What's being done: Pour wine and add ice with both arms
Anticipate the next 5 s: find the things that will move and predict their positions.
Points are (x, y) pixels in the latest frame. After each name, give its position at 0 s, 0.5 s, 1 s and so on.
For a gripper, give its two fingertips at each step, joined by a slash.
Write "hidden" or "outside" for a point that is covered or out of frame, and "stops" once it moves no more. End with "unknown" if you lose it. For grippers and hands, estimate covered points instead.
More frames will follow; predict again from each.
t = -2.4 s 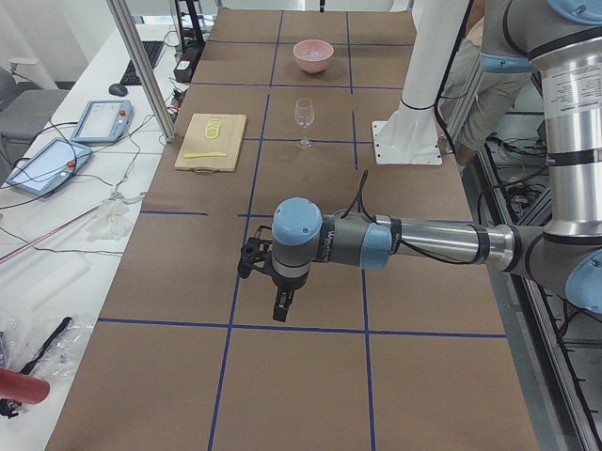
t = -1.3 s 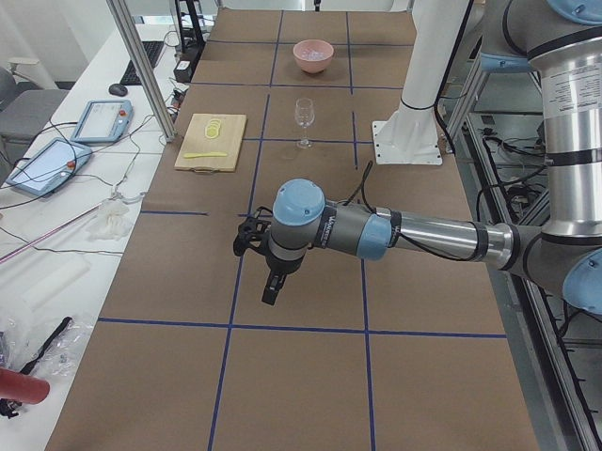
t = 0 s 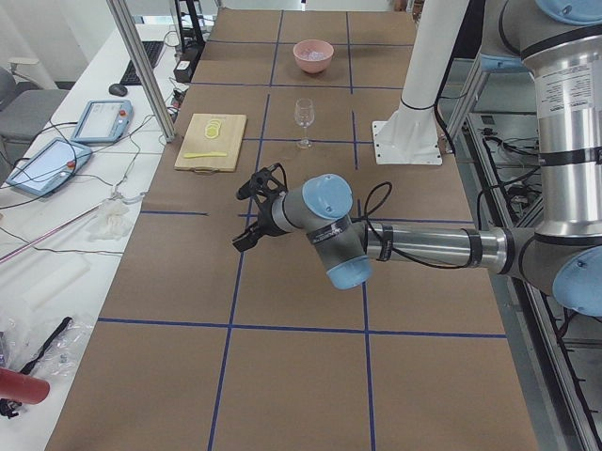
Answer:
robot's left gripper: (237, 241)/(260, 218) (248, 211)/(264, 188) (260, 202)/(272, 181) (277, 203)/(285, 183) (288, 212)/(294, 192) (290, 219)/(295, 199) (293, 222)/(297, 206) (292, 219)/(294, 210) (292, 219)/(294, 210) (291, 217)/(293, 211) (291, 213)/(292, 208)

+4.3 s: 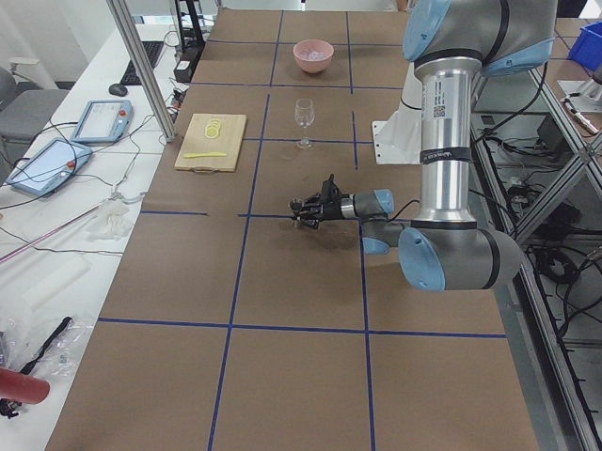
steel jigger: (296, 213) (295, 211) (296, 194) (297, 176) (296, 158) (294, 142) (295, 127) (297, 115) (298, 108) stops
robot's left gripper: (292, 218)/(293, 210) (291, 215)/(292, 209) (291, 206)/(293, 201) (291, 182)/(294, 178) (291, 160)/(294, 156) (288, 145)/(291, 142) (287, 128)/(290, 126) (292, 116)/(294, 116) (293, 110)/(295, 111) stops

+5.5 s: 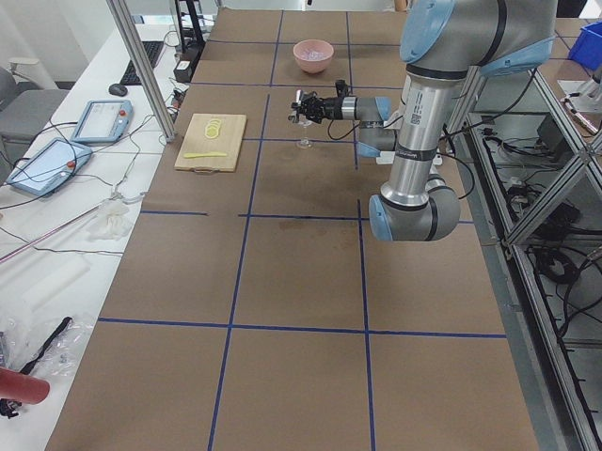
steel jigger: (297, 106) (300, 104) (302, 101) (304, 99) (305, 100) (309, 124) (313, 148) (312, 171) (309, 186) (306, 193) (303, 200)
robot's left gripper: (292, 107)/(293, 111) (294, 103)/(295, 108) (297, 100)/(298, 105) (298, 94)/(299, 98) (299, 98)/(301, 101) (305, 116)/(307, 117) (306, 149)/(310, 148) (305, 174)/(309, 170) (304, 194)/(307, 190) (300, 201)/(303, 196) (298, 206)/(301, 201)

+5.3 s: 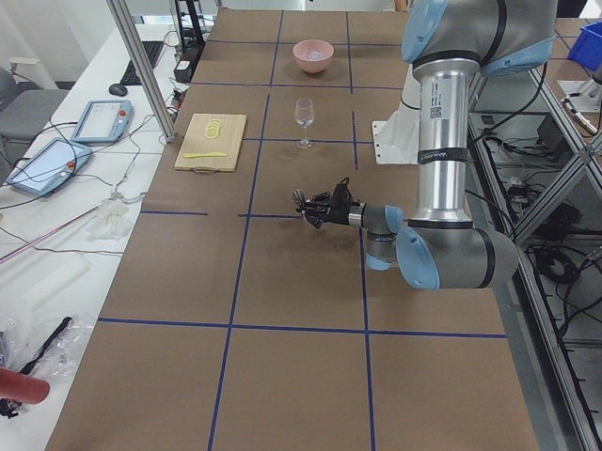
robot's left gripper: (297, 209)/(299, 204) (296, 213)/(298, 208) (295, 212)/(297, 207) (295, 212)/(297, 208) (295, 212)/(297, 208) (295, 213)/(297, 208) (295, 213)/(297, 208) (294, 215)/(297, 207) (294, 217)/(299, 203) (292, 212)/(298, 191) (277, 199)/(285, 178)

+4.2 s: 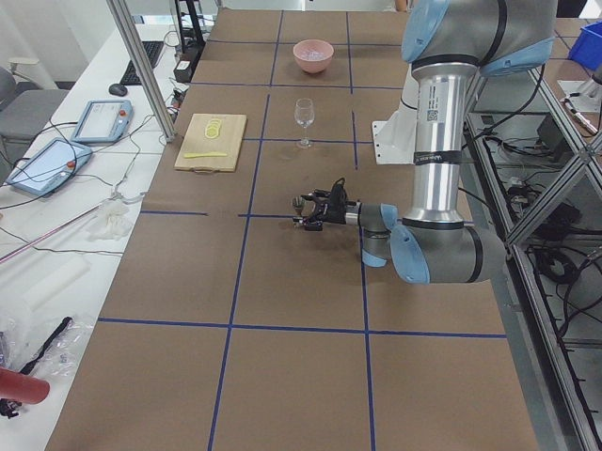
robot's left gripper: (293, 217)/(300, 199) (289, 206)/(296, 184) (259, 198)/(269, 178) (206, 216)/(220, 200) (185, 237)/(205, 222) (199, 290)/(219, 267) (274, 332)/(279, 298) (301, 330)/(302, 295) (295, 328)/(298, 293) (293, 326)/(297, 291) (290, 327)/(295, 292)
robot's right gripper: outside outside outside outside outside outside outside (310, 2)/outside (310, 16)/(308, 10) (311, 37)/(310, 29) (313, 49)/(312, 42)

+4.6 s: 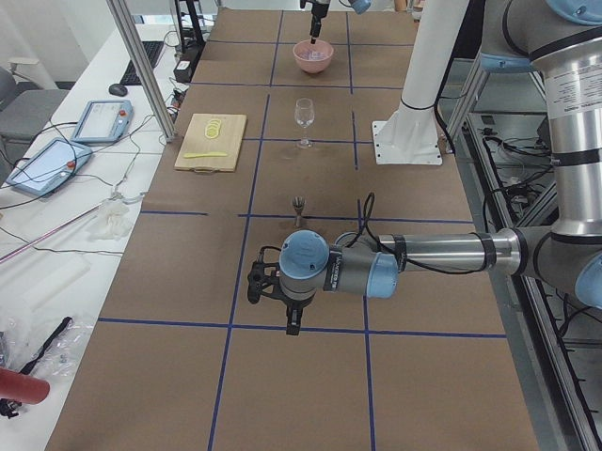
clear ice cube: (315, 55) (315, 55) (315, 55) (315, 55) (309, 51) (305, 52) (306, 70) (308, 87) (308, 95) (308, 103) (306, 113)
robot's left gripper: (292, 326)/(296, 291) (289, 326)/(295, 292) (289, 327)/(295, 292) (290, 328)/(295, 293) (289, 328)/(295, 293) (288, 335)/(293, 300) (286, 340)/(292, 305) stops
robot's right gripper: (311, 41)/(311, 33) (314, 51)/(313, 44) (315, 54)/(314, 49) (315, 54)/(315, 51) (310, 47)/(310, 45) (301, 45)/(301, 42) (303, 60)/(303, 57) (304, 82)/(305, 79) (305, 92)/(305, 89) (306, 96)/(306, 90) (306, 96)/(307, 84)

